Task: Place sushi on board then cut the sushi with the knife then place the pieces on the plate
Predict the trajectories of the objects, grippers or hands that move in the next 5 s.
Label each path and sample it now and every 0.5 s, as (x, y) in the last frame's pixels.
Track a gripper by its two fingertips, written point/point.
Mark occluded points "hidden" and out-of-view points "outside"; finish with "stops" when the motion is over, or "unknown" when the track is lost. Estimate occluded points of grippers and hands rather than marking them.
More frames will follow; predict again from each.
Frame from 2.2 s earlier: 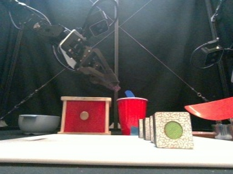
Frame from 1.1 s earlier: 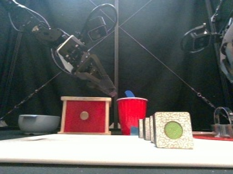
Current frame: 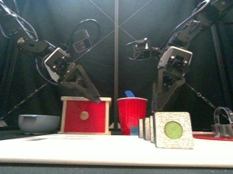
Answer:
sushi piece with red centre: (149, 128) (147, 128) (147, 118) (151, 102) (163, 104) hidden hidden hidden hidden hidden hidden
left gripper: (100, 102)/(98, 102) (96, 105)/(94, 105) stops
right gripper: (157, 112)/(153, 113) (149, 126)/(146, 126) (148, 118)/(146, 118) (153, 101)/(152, 101) (163, 103)/(162, 104) (169, 126)/(165, 126) (171, 125)/(164, 125) (160, 106)/(157, 106) (157, 109)/(154, 109) (156, 118)/(152, 118) (154, 126)/(150, 126)

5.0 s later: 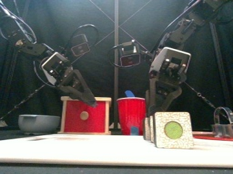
sushi piece with red centre: (164, 129) (164, 129) (164, 129) (164, 129) (164, 129) (164, 129) (164, 129) (166, 120) (168, 109) (175, 104) (187, 112)
right gripper: (154, 126)/(150, 126) (164, 126)/(160, 126) (174, 126)/(170, 126) (181, 124)/(177, 123) (175, 113)/(172, 112) (157, 98)/(158, 97) (156, 107)/(154, 108) (161, 107)/(159, 108) (166, 103)/(165, 104) (174, 103)/(173, 104) (186, 111)/(184, 111)

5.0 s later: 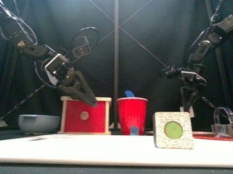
sushi piece with red centre: (187, 112) (188, 116) (188, 119) (189, 124) (190, 128) stops
sushi piece with green centre: (173, 130) (173, 130) (173, 130) (173, 130) (173, 130) (173, 130) (173, 127) (172, 124) (178, 123) (188, 123) (198, 122)
right gripper: (187, 112)/(185, 111) (189, 114)/(185, 114) (191, 116)/(185, 116) (190, 115)/(184, 115) (183, 109)/(180, 107) (167, 89)/(168, 88) (171, 106)/(168, 104) (176, 122)/(167, 120) (182, 128)/(174, 126) (191, 126)/(185, 124) (200, 124)/(196, 122)

